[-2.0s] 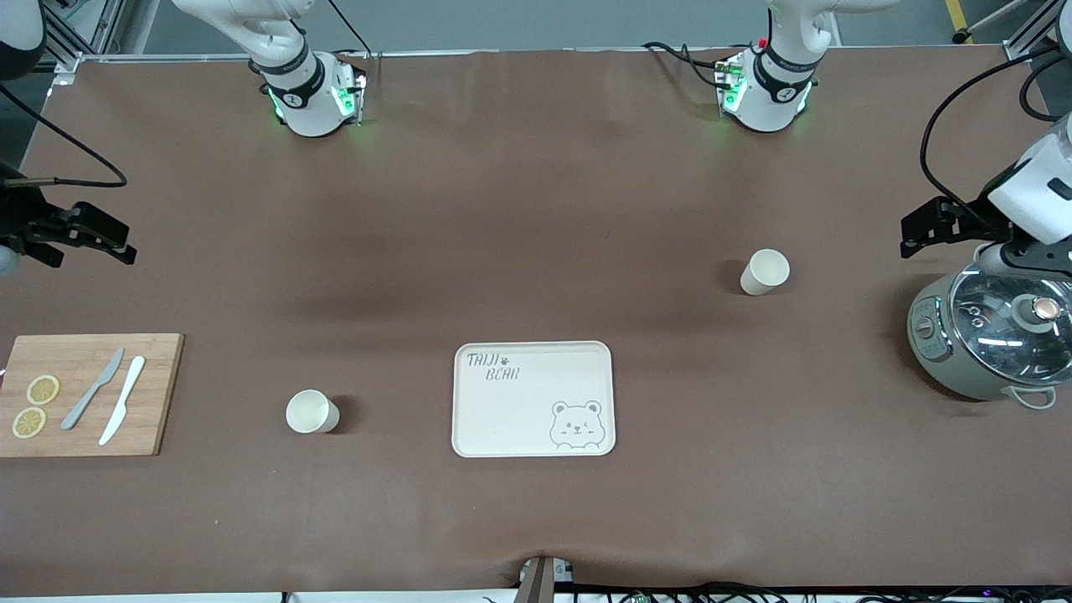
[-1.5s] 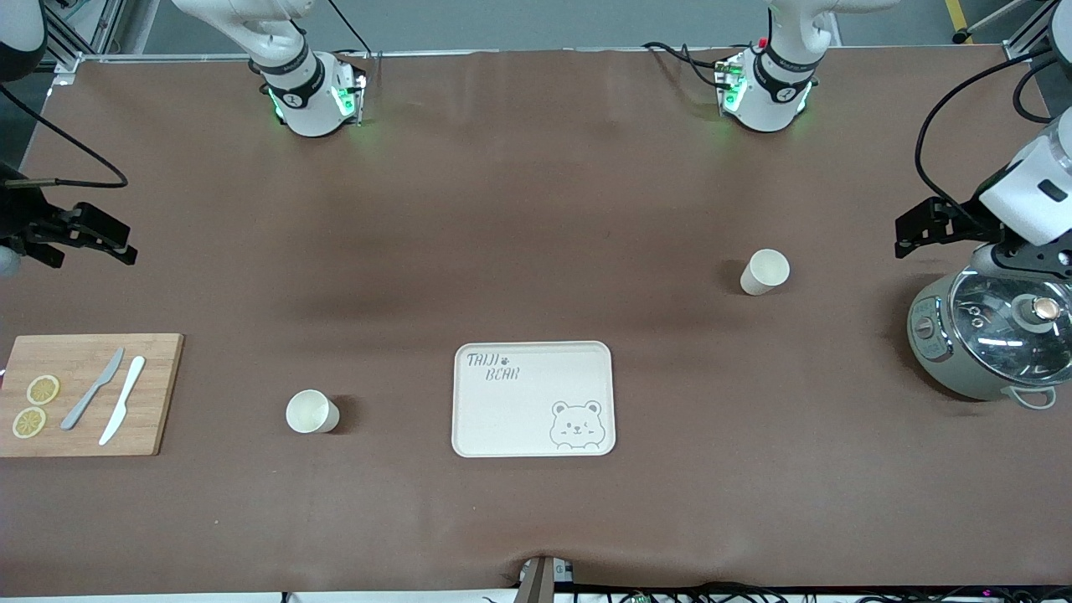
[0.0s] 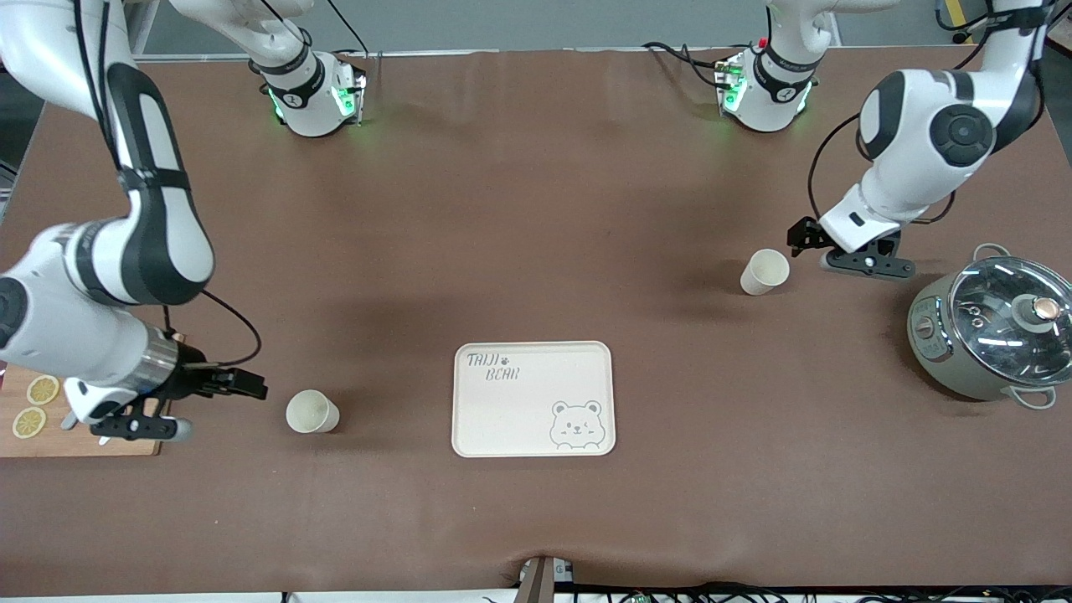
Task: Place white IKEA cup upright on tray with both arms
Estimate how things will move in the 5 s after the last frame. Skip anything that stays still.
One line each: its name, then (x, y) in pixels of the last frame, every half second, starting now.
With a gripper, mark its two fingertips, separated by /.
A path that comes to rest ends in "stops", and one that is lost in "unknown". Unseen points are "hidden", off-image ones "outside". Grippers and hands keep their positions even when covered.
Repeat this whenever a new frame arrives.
white cup: (764, 271) (764, 271) (764, 271) (764, 271) (764, 271) (766, 277) (754, 297) (720, 327) (660, 360) (594, 358) (568, 370)
robot's left gripper: (794, 254)/(844, 261) (776, 262)/(823, 269) (766, 274)/(810, 281) (764, 274)/(808, 281) (760, 276)/(803, 284) (771, 281)/(786, 284) (778, 305)/(780, 305) (744, 329)/(746, 329) (671, 363)/(673, 363) (606, 358)/(607, 358) (562, 372)/(564, 372)
robot's right gripper: (216, 393)/(264, 394) (243, 415)/(291, 416) (243, 419)/(291, 419) (248, 424)/(296, 423) (255, 416)/(302, 414) (259, 414)/(305, 411) (267, 417)/(313, 413) (268, 418)/(314, 414) (284, 418)/(306, 416) (296, 418)/(298, 418) (299, 411)/(301, 411)

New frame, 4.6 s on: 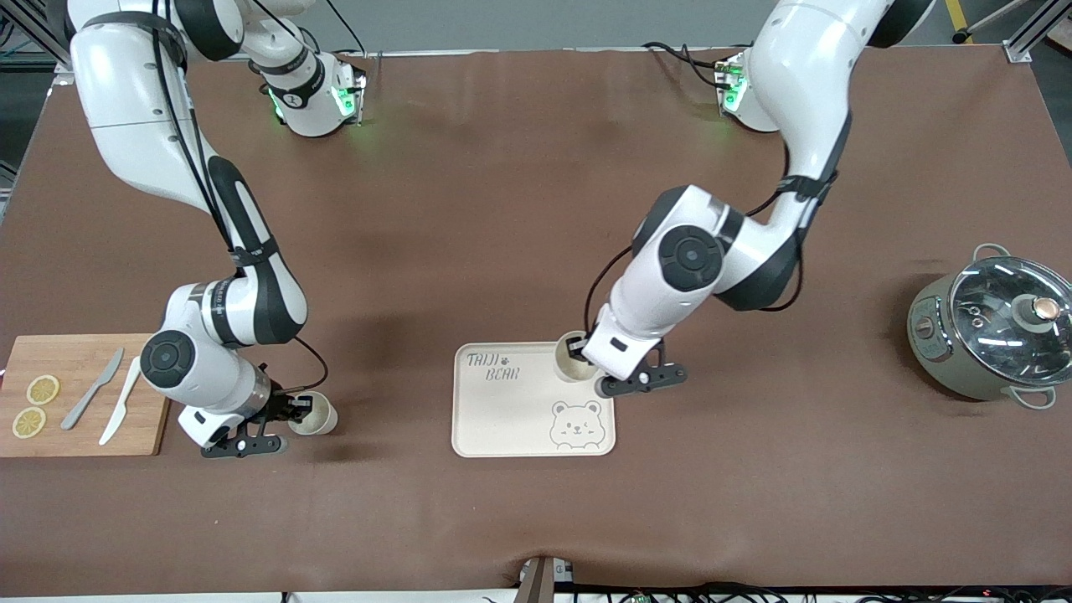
white cup: (310, 414) (339, 407) (373, 402) (414, 397) (456, 395) (464, 396) (471, 398) stops
white cup: (578, 357) (565, 374) (560, 382) (566, 378) stops
robot's left gripper: (590, 360)/(592, 360) (564, 378)/(566, 377) (568, 389)/(569, 389) (579, 381)/(580, 381) (580, 371)/(582, 371) (584, 374)/(586, 374) (576, 382)/(606, 373) (588, 375)/(637, 360) (690, 405)/(742, 389) (790, 422)/(845, 416) (893, 421)/(949, 419)
robot's right gripper: (296, 418)/(298, 418) (306, 409)/(308, 409) (363, 396)/(365, 397) (402, 390)/(404, 391) (444, 390)/(446, 391) (455, 396)/(457, 396) (465, 393)/(466, 394) (459, 390)/(476, 397) (435, 377)/(479, 394) (363, 285)/(420, 298) (200, 198)/(265, 200)

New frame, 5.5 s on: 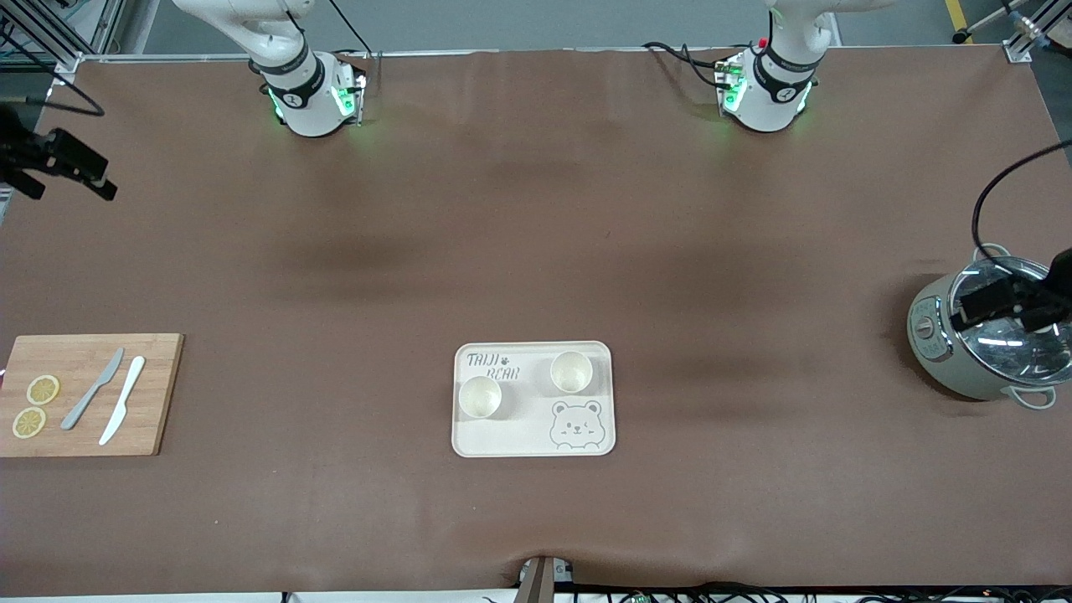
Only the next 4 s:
robot's left gripper: (955, 327)/(1020, 327) (944, 259)/(1014, 263) (937, 231)/(1007, 236) (933, 230)/(1003, 233) (935, 233)/(1008, 236) (940, 237)/(1017, 238) (948, 243)/(1028, 244) (939, 243)/(1017, 246) (931, 246)/(1006, 249)
robot's right gripper: (47, 193)/(114, 194) (36, 205)/(103, 205) (21, 200)/(92, 200) (23, 200)/(93, 200) (25, 202)/(95, 202) (25, 203)/(95, 202) (28, 204)/(98, 204) (31, 204)/(100, 203) (46, 199)/(114, 197)

